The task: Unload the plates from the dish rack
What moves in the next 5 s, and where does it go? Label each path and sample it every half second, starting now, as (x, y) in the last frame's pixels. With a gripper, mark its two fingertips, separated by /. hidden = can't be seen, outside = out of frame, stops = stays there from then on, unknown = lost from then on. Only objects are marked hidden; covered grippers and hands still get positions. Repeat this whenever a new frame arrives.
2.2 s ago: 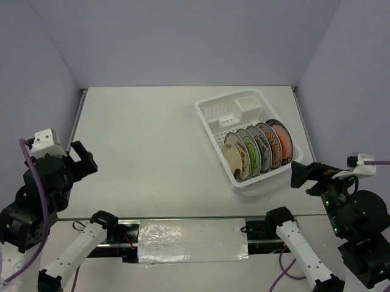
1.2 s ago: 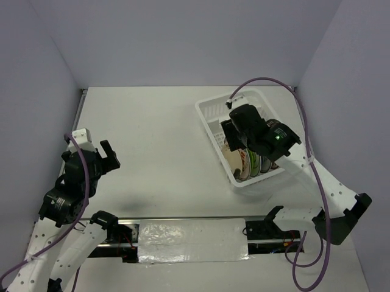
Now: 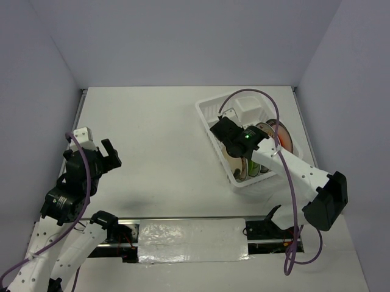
white plate with red characters: (236, 156) (243, 136) (231, 134) (202, 133) (177, 125) (156, 124) stops
white plate with black emblem: (249, 153) (249, 153) (249, 153) (249, 153) (249, 153) (249, 153) (249, 153) (249, 153) (249, 152) (251, 142) (253, 121)
robot's left gripper: (92, 157)/(116, 150) (95, 156)/(119, 150) (150, 135)/(166, 137) (180, 136)/(182, 137) (150, 117)/(151, 117) (137, 130)/(145, 123) (132, 134)/(144, 121) (105, 127)/(124, 119) (112, 153)/(131, 146) (112, 152)/(132, 145) (123, 148)/(140, 143)
robot's right gripper: (244, 147)/(245, 146) (251, 130)/(253, 130) (249, 124)/(251, 124) (212, 137)/(213, 137) (222, 127)/(246, 124) (240, 134)/(265, 131) (246, 138)/(266, 135) (251, 141)/(260, 138) (257, 145)/(258, 144) (260, 134)/(261, 134) (271, 112)/(273, 112)

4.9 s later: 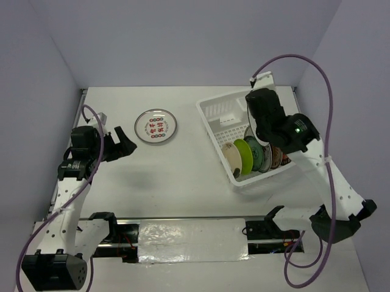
white plate with black emblem: (259, 119) (216, 133) (191, 145) (154, 123) (156, 123) stops
white plate with red characters: (259, 149) (259, 149) (259, 149) (259, 149) (259, 149) (259, 149) (259, 149) (259, 149) (261, 142) (260, 131) (254, 122)
robot's left gripper: (118, 150)/(136, 145) (174, 124)/(187, 131) (182, 129)/(183, 130) (137, 118)/(137, 117) (136, 125)/(149, 113) (129, 144)/(145, 132) (125, 146)/(145, 144) (128, 156)/(148, 155) (131, 157)/(151, 157) (130, 156)/(151, 157) (142, 149)/(159, 152)
robot's right gripper: (271, 113)/(272, 113) (226, 131)/(227, 130) (210, 138)/(226, 129) (244, 136)/(265, 133) (247, 144)/(269, 140) (252, 146)/(276, 144) (260, 141)/(271, 138) (266, 138)/(268, 138) (269, 139)/(271, 138) (277, 116)/(278, 116) (276, 113)/(278, 113)

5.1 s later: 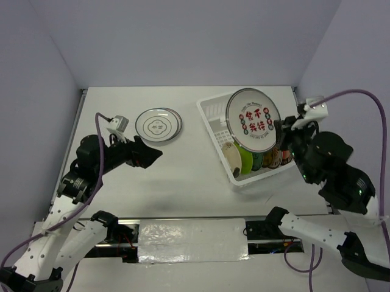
white plate with red characters: (253, 120) (193, 157) (176, 146) (156, 118) (159, 121) (155, 125) (155, 125) (158, 124) (161, 123) stops
robot's left gripper: (146, 147)/(162, 151) (160, 146)/(168, 151) (159, 142)/(159, 142) (139, 117)/(139, 117) (142, 124)/(145, 121) (136, 128)/(138, 126) (138, 130)/(139, 128) (140, 132)/(145, 126) (139, 139)/(153, 127) (130, 137)/(151, 132) (124, 156)/(145, 154)
robot's right gripper: (271, 119)/(273, 118) (207, 150)/(208, 150) (206, 142)/(223, 134) (235, 142)/(256, 138) (238, 146)/(259, 141) (234, 149)/(255, 144) (231, 151)/(252, 145) (227, 152)/(248, 146) (231, 147)/(254, 141) (268, 134)/(287, 131) (270, 134)/(280, 132)

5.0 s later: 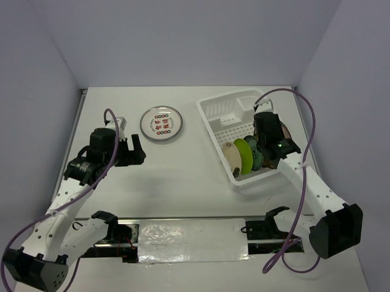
plate with orange sunburst: (269, 146) (268, 144) (270, 137) (263, 120) (232, 117) (192, 141) (159, 123) stops
robot's left gripper: (124, 155)/(145, 154) (126, 156)/(147, 156) (127, 157)/(148, 156) (129, 156)/(149, 156) (164, 129)/(177, 134) (176, 132)/(177, 132) (141, 124)/(141, 123) (138, 127)/(152, 115) (127, 130)/(145, 121) (133, 158)/(153, 158) (138, 160)/(158, 161)
robot's right gripper: (270, 134)/(280, 132) (275, 134)/(277, 133) (277, 130)/(278, 129) (290, 102)/(292, 102) (237, 117)/(238, 117) (210, 128)/(217, 125) (242, 124)/(265, 121) (250, 133)/(276, 129) (268, 139)/(293, 137) (277, 131)/(297, 129) (286, 131)/(294, 130)

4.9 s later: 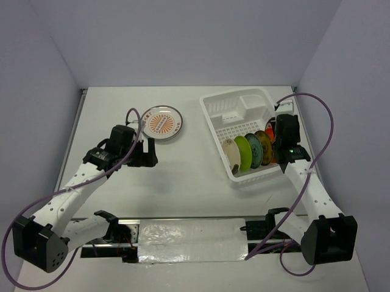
plate with teal lettered rim: (280, 140) (281, 138) (280, 135) (270, 117) (260, 100) (191, 149) (190, 144) (156, 116) (157, 119) (160, 122) (161, 121)
small cream plate: (231, 156) (230, 151) stops
robot's left gripper: (137, 159)/(157, 160) (139, 160)/(159, 162) (140, 161)/(160, 162) (139, 160)/(159, 162) (156, 132)/(173, 137) (169, 124)/(176, 127) (172, 125)/(173, 125) (133, 109)/(134, 108) (131, 116)/(143, 105) (137, 128)/(151, 116) (127, 119)/(144, 108)
robot's right gripper: (284, 131)/(295, 130) (290, 130)/(292, 129) (289, 128)/(290, 128) (297, 112)/(298, 112) (281, 93)/(283, 93) (212, 133)/(213, 133) (210, 128)/(224, 123) (238, 129)/(260, 128) (241, 141)/(262, 137) (232, 143)/(254, 141) (226, 138)/(247, 135)

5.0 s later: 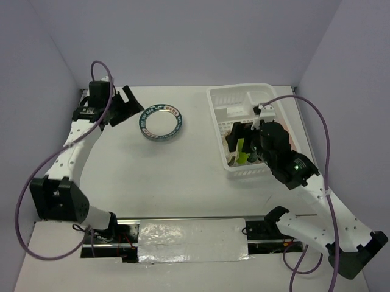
small cream plate: (230, 148) (230, 148) (230, 148) (230, 148) (233, 141) (233, 129) (200, 145) (188, 150) (183, 171) stops
robot's left gripper: (126, 119)/(143, 108) (111, 150)/(132, 145) (113, 151)/(135, 147) (114, 152)/(136, 148) (115, 152)/(136, 148) (137, 144)/(154, 144) (184, 142)/(188, 144) (175, 155)/(176, 155) (164, 178)/(179, 174) (144, 170)/(163, 166) (136, 166)/(156, 164)
robot's right gripper: (226, 136)/(248, 134) (228, 138)/(238, 136) (234, 142)/(241, 141) (238, 143)/(239, 143) (242, 137)/(243, 137) (247, 123)/(248, 122) (213, 139)/(214, 139) (224, 137)/(248, 135) (249, 141)/(265, 139) (251, 142)/(254, 141) (251, 139)/(252, 138)

